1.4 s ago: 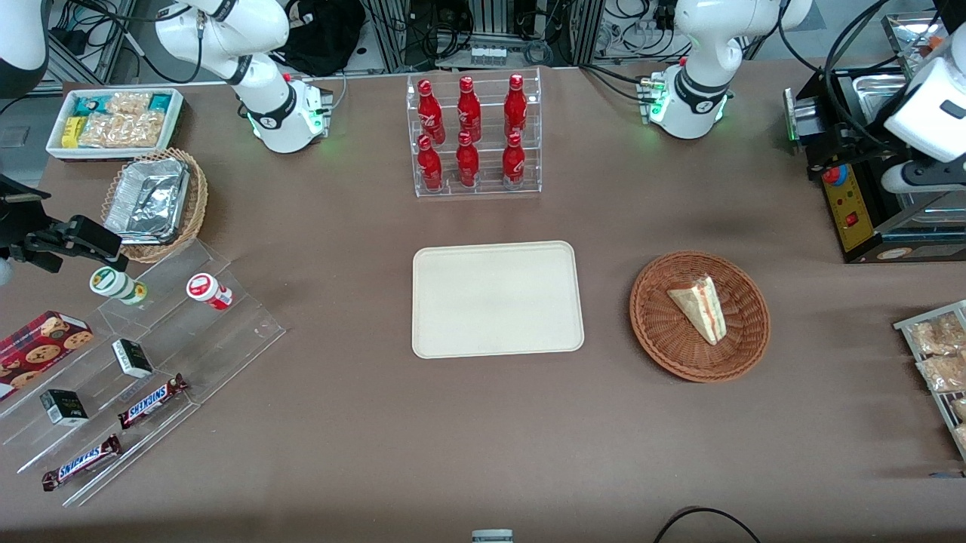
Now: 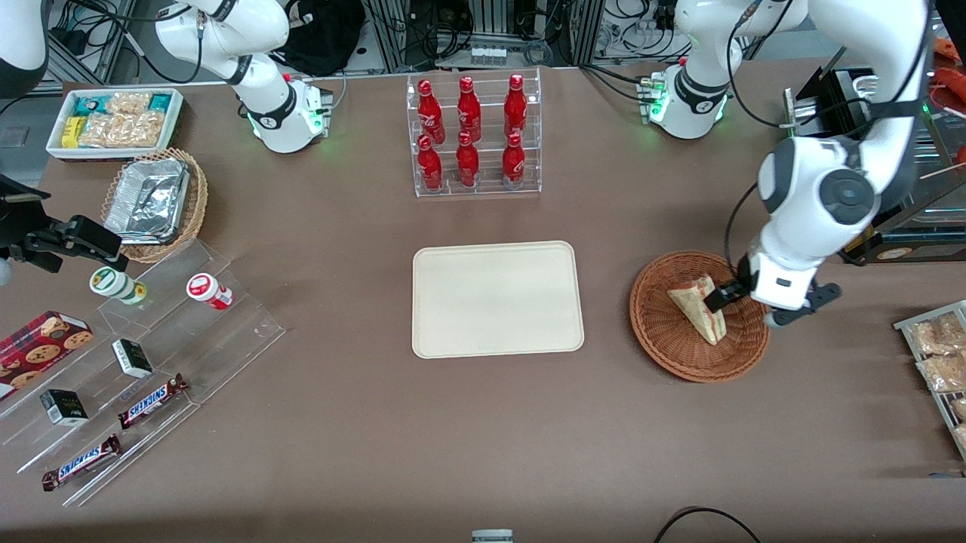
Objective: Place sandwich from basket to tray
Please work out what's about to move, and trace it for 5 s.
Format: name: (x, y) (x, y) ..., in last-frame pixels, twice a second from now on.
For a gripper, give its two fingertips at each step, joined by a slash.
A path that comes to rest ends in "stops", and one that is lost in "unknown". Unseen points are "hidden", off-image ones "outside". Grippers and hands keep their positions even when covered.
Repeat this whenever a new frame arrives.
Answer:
triangular sandwich: (699, 308) (699, 308) (699, 308) (717, 303) (664, 298) (564, 297) (519, 298) (506, 298) (497, 299) stops
gripper: (713, 308)/(751, 289) (686, 300)/(720, 281) (683, 299)/(709, 285) (707, 292)/(714, 288) (676, 273)/(684, 270) (548, 266)/(555, 265) (504, 278)/(510, 278) (493, 282)/(501, 282) (483, 285)/(511, 283) (521, 273)/(569, 263) (639, 237)/(693, 219)

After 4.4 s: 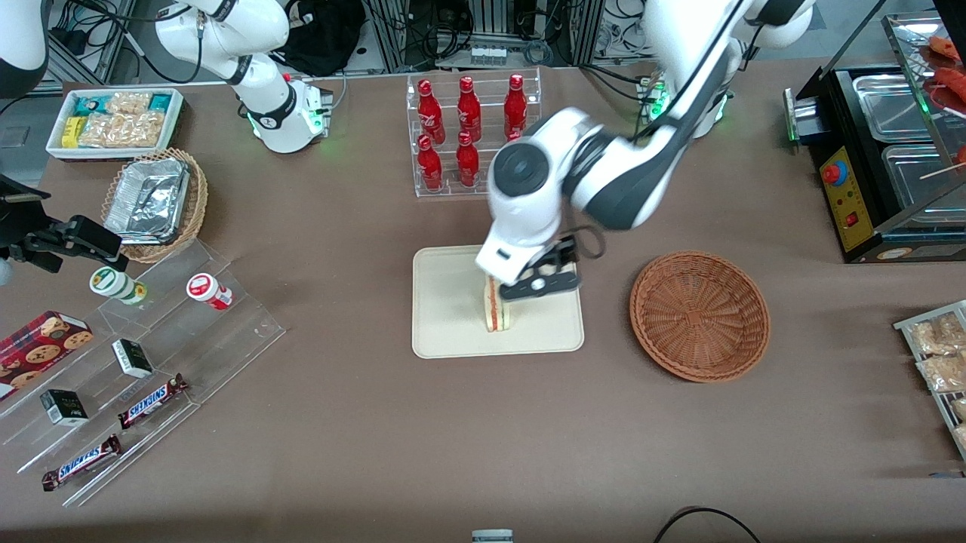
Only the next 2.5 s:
gripper: (512, 277)/(559, 268) (628, 242)/(681, 223) (735, 206)/(792, 196) (777, 205)/(838, 196) (789, 207)/(854, 203) (802, 207)/(867, 200)

